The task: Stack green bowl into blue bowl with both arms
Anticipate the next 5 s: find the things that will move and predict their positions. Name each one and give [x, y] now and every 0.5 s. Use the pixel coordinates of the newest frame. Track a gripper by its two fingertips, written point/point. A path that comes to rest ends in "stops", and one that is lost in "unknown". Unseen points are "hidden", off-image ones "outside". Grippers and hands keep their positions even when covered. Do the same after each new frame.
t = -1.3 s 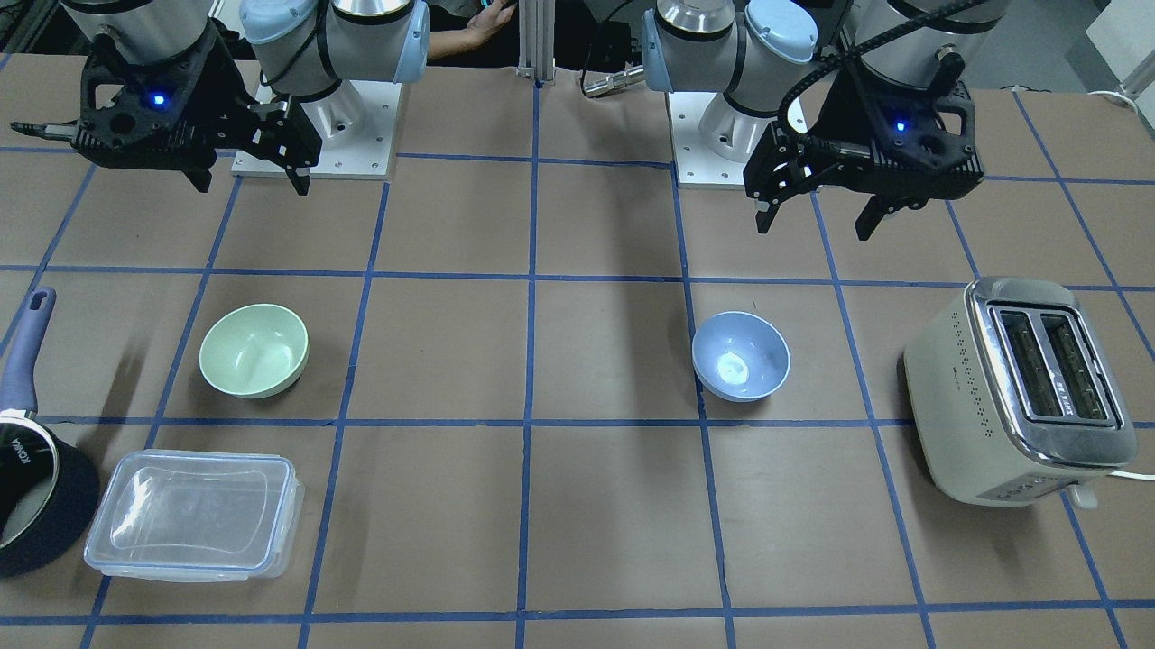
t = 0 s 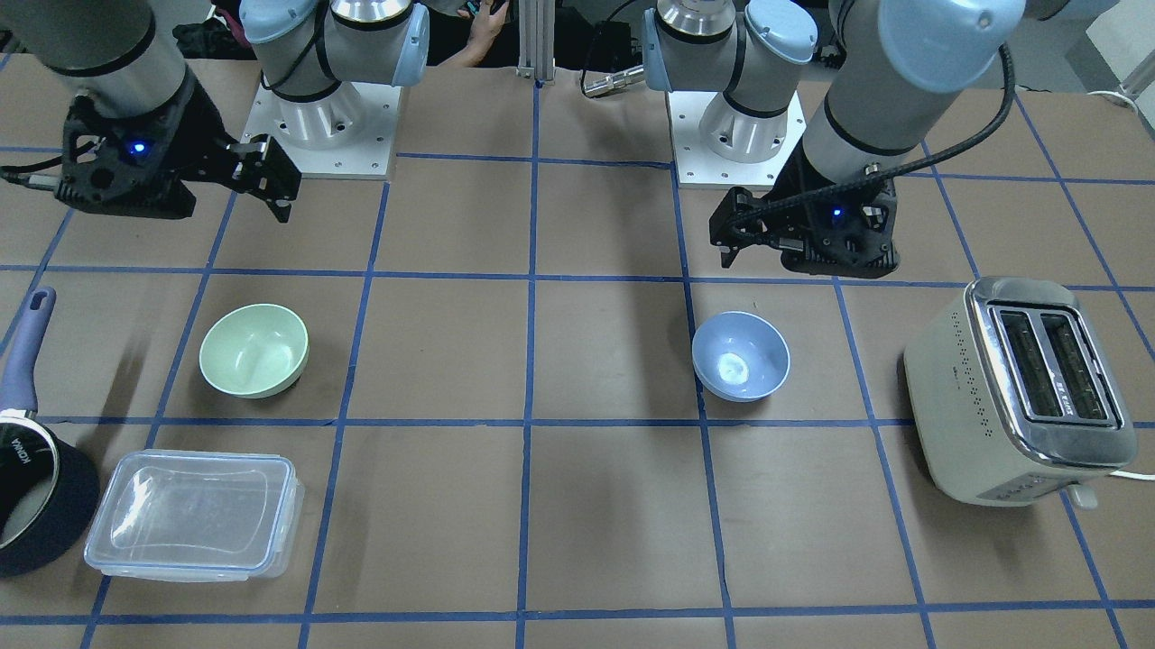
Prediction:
green bowl: [253, 352] [253, 352] [253, 352] [253, 352] [253, 352] [241, 350] [224, 348] [207, 347] [276, 352] [375, 359] [475, 367]
blue bowl: [740, 357] [740, 357] [740, 357] [740, 357] [729, 373] [685, 385] [625, 392] [564, 398] [549, 401] stops
robot's left gripper: [808, 269]/[729, 263] [760, 329]/[692, 324] [727, 347]/[665, 342] [719, 358]/[674, 355] [694, 372]/[690, 372] [598, 376]/[594, 376] [493, 390]/[490, 390] [503, 403]/[498, 403] [511, 388]/[473, 389] [664, 370]/[586, 365] [805, 311]/[719, 300]
robot's right gripper: [284, 215]/[197, 210] [198, 293]/[120, 285] [217, 345]/[148, 343] [247, 351]/[183, 353] [253, 355]/[196, 357] [232, 356]/[224, 356] [189, 355]/[185, 355] [166, 355]/[161, 355] [178, 355]/[174, 356] [268, 354]/[264, 354] [427, 366]/[423, 366]

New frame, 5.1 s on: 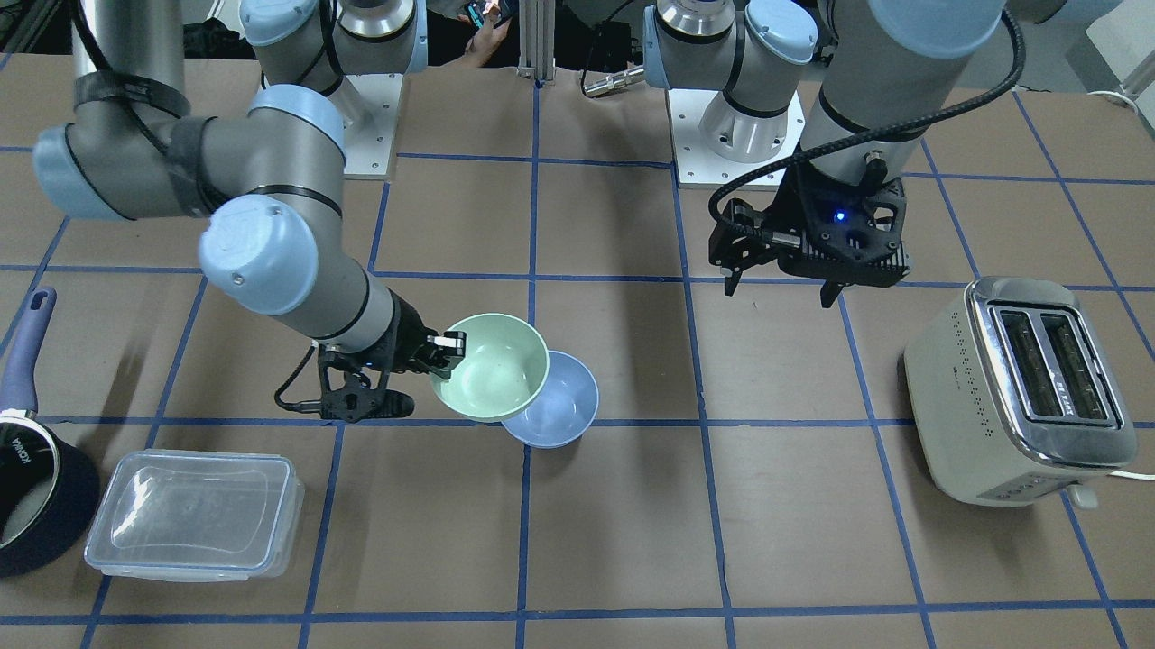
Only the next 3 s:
green bowl: [491, 368] [518, 377] [545, 386] stops
robot's left gripper: [815, 303]/[727, 292] [811, 268]/[721, 255] [822, 280]/[731, 268] [823, 276]/[731, 264] [826, 266]/[735, 256] [842, 250]/[752, 245] [850, 251]/[761, 247]
robot's right gripper: [444, 369]/[440, 369] [501, 380]/[497, 381] [511, 379]/[507, 379] [525, 391]/[488, 393] [457, 370]/[384, 367] [351, 276]/[266, 267] [323, 247]/[232, 236]

